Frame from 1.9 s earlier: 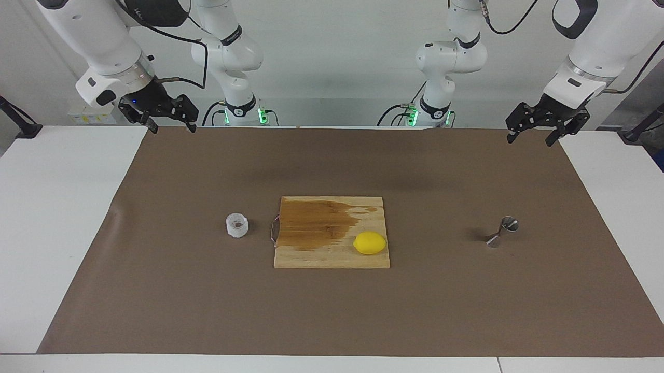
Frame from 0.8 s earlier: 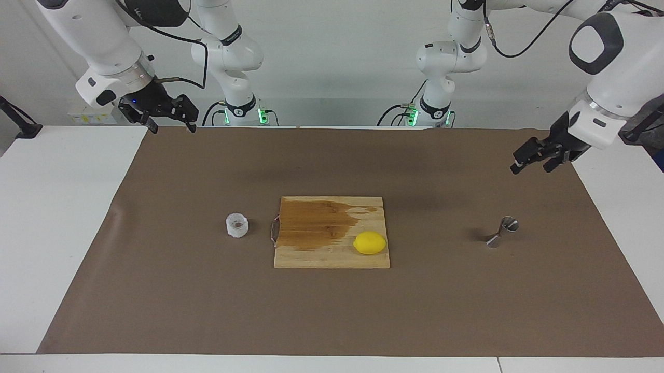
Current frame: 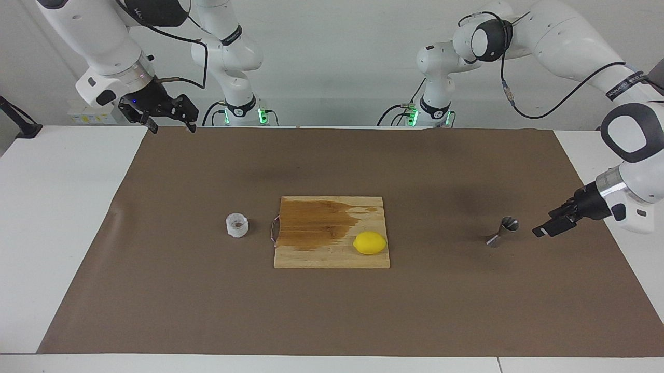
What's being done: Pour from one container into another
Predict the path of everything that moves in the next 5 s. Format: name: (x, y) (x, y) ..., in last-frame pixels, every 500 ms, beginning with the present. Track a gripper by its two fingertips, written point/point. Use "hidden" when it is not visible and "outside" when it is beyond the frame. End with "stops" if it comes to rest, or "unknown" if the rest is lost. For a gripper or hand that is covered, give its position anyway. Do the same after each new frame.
metal jigger: (502, 231) (502, 231) (502, 231) (502, 231) (502, 231) (502, 231) (502, 231) (501, 231) (498, 229) (491, 225) (460, 212)
robot's left gripper: (538, 232)/(553, 216) (546, 253)/(547, 228) (542, 262)/(537, 235) (539, 251)/(525, 226) (520, 245)/(503, 221) (510, 244)/(492, 220) (504, 241)/(487, 222) (502, 240)/(489, 225) (499, 237)/(493, 231) (495, 234)/(490, 229) (463, 221)/(459, 215)

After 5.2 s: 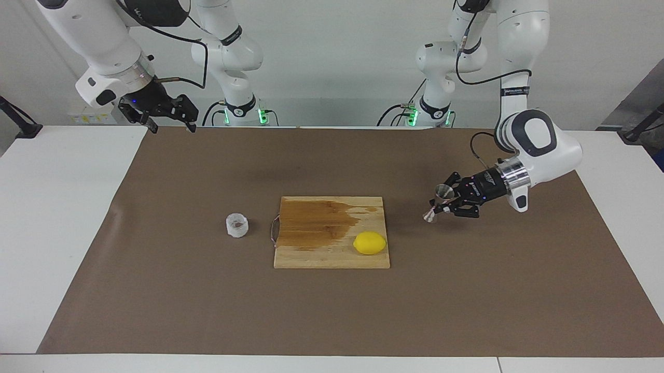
metal jigger: (438, 203) (384, 191) (360, 191) (340, 193) (333, 197) (329, 202) (325, 206) stops
robot's left gripper: (437, 212)/(434, 206) (381, 198)/(379, 192) (344, 195)/(343, 189) (335, 200)/(335, 194) (330, 204)/(330, 199) (324, 213)/(323, 207) (322, 215)/(321, 209) (323, 215)/(322, 209) (325, 220)/(323, 204) (329, 222)/(328, 198) (337, 218)/(339, 195)

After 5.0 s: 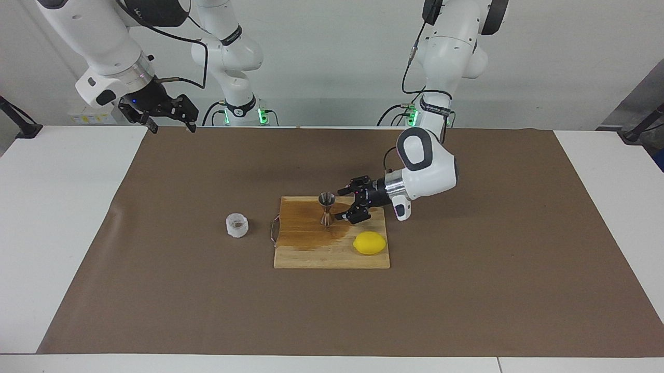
small translucent cup: (237, 225) (237, 225) (237, 225) (237, 225) (237, 225) (237, 225) (237, 225) (237, 225) (244, 226) (273, 220) (300, 210)
robot's left gripper: (337, 218)/(340, 195) (354, 201)/(363, 184) (373, 188)/(390, 176) (396, 182)/(419, 170) (424, 172)/(452, 166) (470, 159)/(505, 159) (509, 153)/(546, 155) (529, 148)/(566, 149) (525, 148)/(563, 149) stops
robot's right gripper: (157, 130)/(193, 129) (157, 130)/(193, 129) (157, 130)/(193, 129) (160, 135)/(196, 129) (165, 171)/(194, 150) (182, 220)/(199, 193) (223, 238)/(232, 212) (237, 242)/(245, 217) (248, 240)/(252, 226) (270, 239)/(276, 225) (300, 227)/(306, 213)

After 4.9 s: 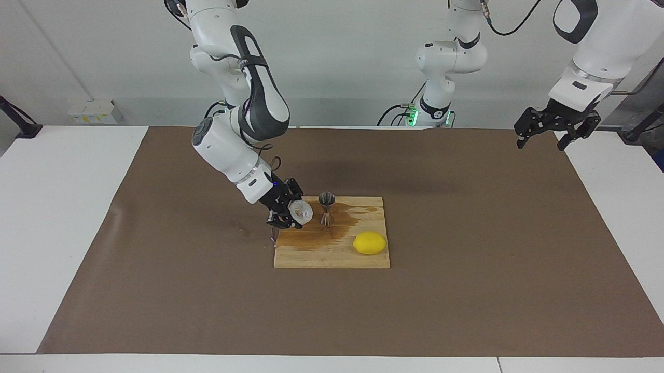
small translucent cup: (300, 211) (305, 202) (309, 196) (309, 196) (311, 196) (312, 196) (312, 195) (313, 193) (305, 194) (275, 205) (247, 218)
robot's right gripper: (301, 228)/(306, 214) (300, 218)/(303, 205) (308, 211)/(308, 200) (306, 211)/(303, 201) (309, 210)/(305, 200) (312, 209)/(307, 199) (312, 209)/(307, 199) (315, 207)/(312, 196) (310, 208)/(310, 196) (273, 221)/(276, 209) (247, 232)/(251, 220)

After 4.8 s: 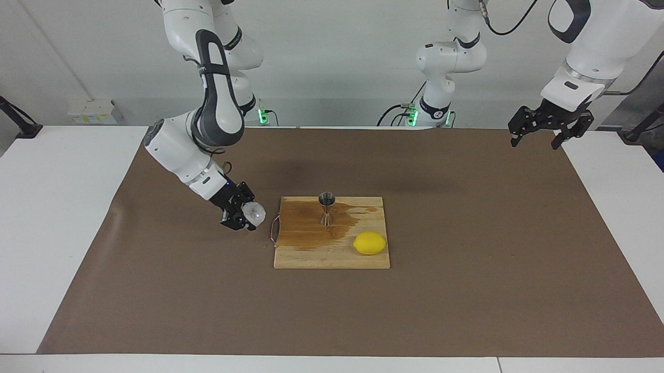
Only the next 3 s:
small translucent cup: (253, 213) (238, 223) stops
robot's right gripper: (255, 229)/(259, 216) (241, 238)/(246, 225) (232, 241)/(241, 217) (223, 219)/(237, 194) (208, 207)/(231, 185) (201, 174)/(233, 163) (188, 154)/(222, 153)

